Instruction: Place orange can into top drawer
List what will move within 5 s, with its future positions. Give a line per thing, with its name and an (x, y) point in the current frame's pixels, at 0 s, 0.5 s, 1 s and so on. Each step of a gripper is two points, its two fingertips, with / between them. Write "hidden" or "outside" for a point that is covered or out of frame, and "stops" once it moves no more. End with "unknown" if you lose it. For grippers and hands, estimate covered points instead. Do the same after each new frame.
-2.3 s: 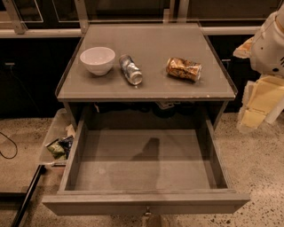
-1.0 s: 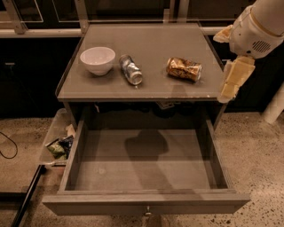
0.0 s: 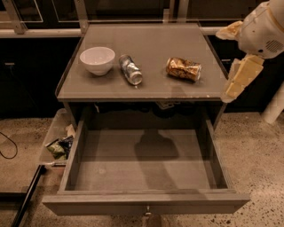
robot gripper: (217, 34)/(224, 100) (215, 27)/(214, 87) (208, 29)/(202, 81) (202, 37)/(193, 82) (203, 47)/(192, 89) (201, 47)/(189, 88) (196, 48)/(183, 86) (193, 52)/(179, 87) (187, 58)/(176, 86) (185, 60)/(175, 82) (184, 62)/(177, 78)

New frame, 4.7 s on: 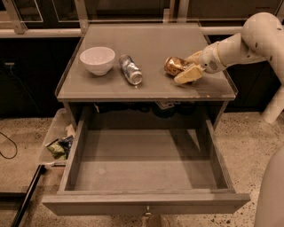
orange can: (182, 69) (181, 69) (181, 70) (189, 73) (197, 77) (205, 97) (207, 121) (202, 124) (187, 134) (172, 142) (162, 148)
robot gripper: (184, 61)/(175, 81) (184, 62)/(177, 78) (184, 62)/(176, 78) (193, 64)/(187, 84) (202, 66)/(197, 89) (209, 85)/(204, 110) (211, 110)/(207, 136) (206, 113)/(202, 138) (191, 123)/(187, 146) (176, 132)/(172, 154) (166, 138)/(162, 159)

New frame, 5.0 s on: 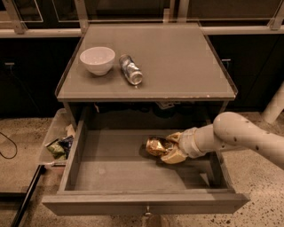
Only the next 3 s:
orange can: (162, 148) (161, 149) (161, 149) (161, 151) (165, 155) stops
robot gripper: (166, 138)/(162, 159) (165, 139)/(161, 160) (164, 139)/(160, 161) (166, 137)/(161, 164) (171, 129)/(166, 172) (180, 120)/(176, 173) (194, 110)/(189, 169)

